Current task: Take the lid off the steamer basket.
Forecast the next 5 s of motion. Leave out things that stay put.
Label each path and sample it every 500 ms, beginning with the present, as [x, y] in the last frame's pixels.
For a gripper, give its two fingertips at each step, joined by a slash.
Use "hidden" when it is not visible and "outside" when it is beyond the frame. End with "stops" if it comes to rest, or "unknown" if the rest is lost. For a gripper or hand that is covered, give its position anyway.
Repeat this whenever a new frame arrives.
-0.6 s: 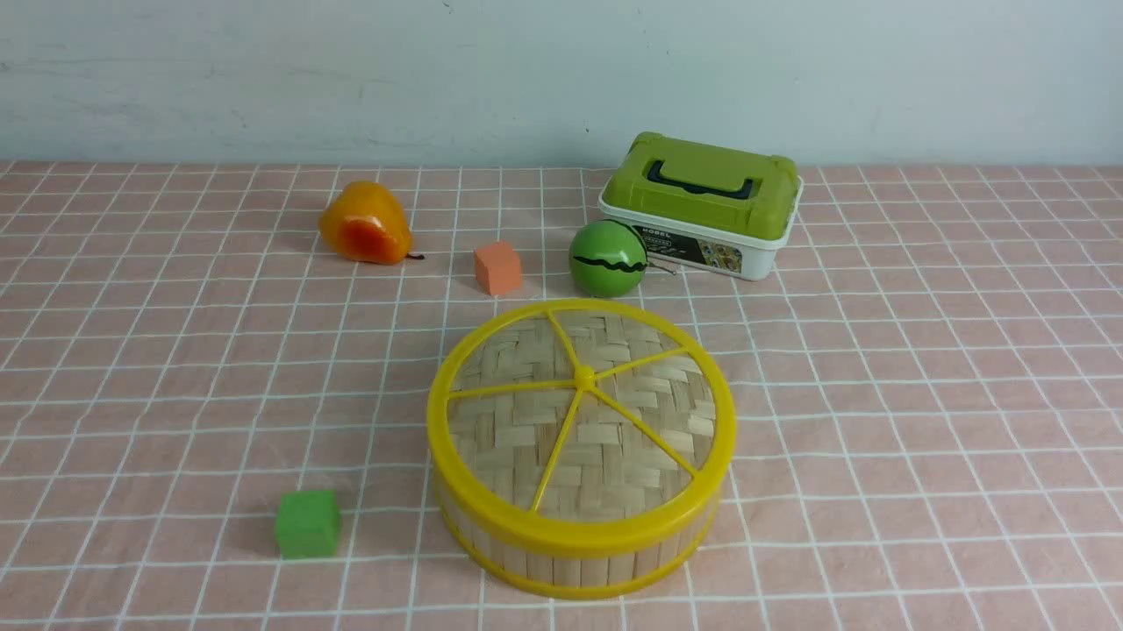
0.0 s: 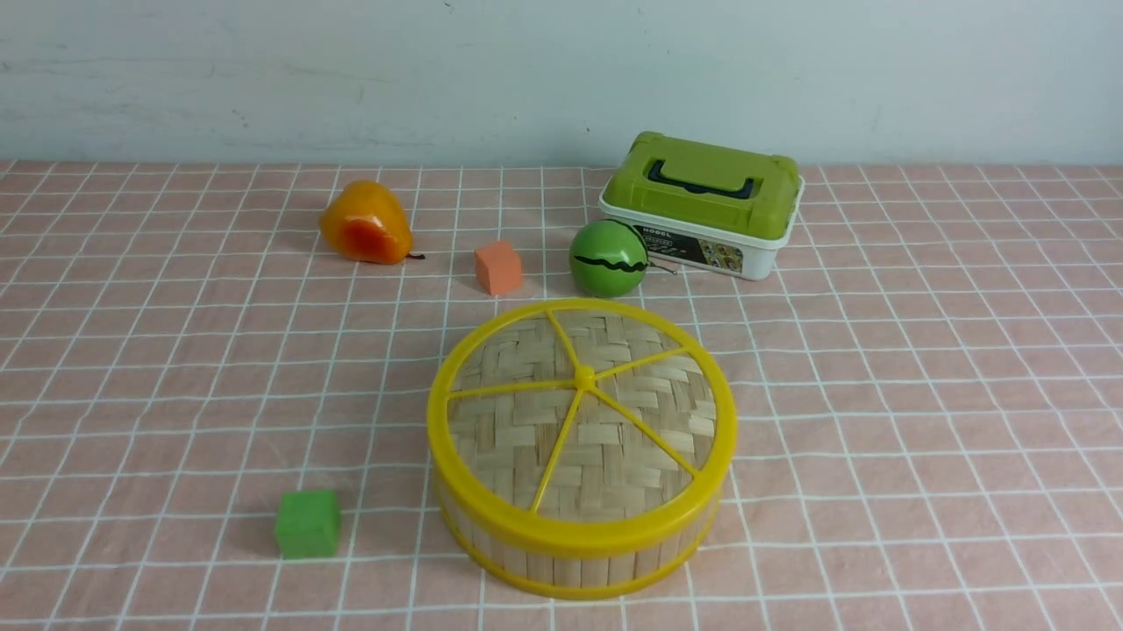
yellow-rimmed woven steamer lid: [583, 419] [583, 419] [583, 419] [583, 419] [583, 419] [583, 419] [583, 419] [583, 419] [586, 418] [659, 344] [790, 278]
robot's right gripper: outside outside outside outside outside [1064, 396]/[1065, 394] [816, 323]/[819, 320] [578, 366]/[617, 335] [564, 383]/[594, 363] [579, 291]/[589, 283] [899, 261]/[913, 254]

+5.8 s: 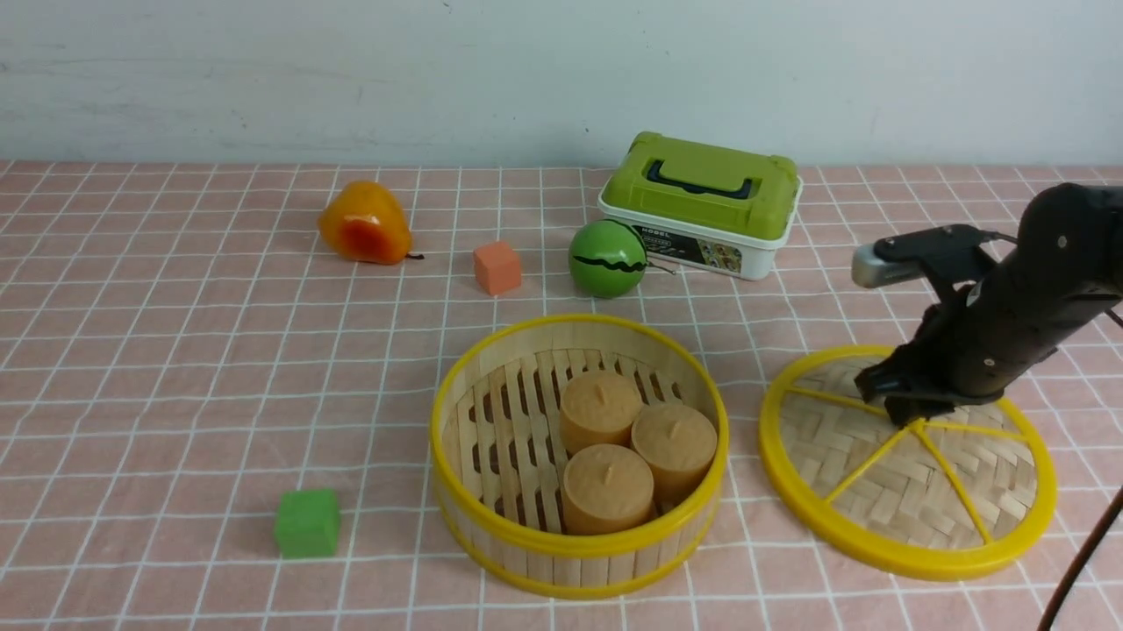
robot's right gripper: [894, 407]/[913, 403] [938, 288]/[997, 278] outside outside outside outside outside outside stops

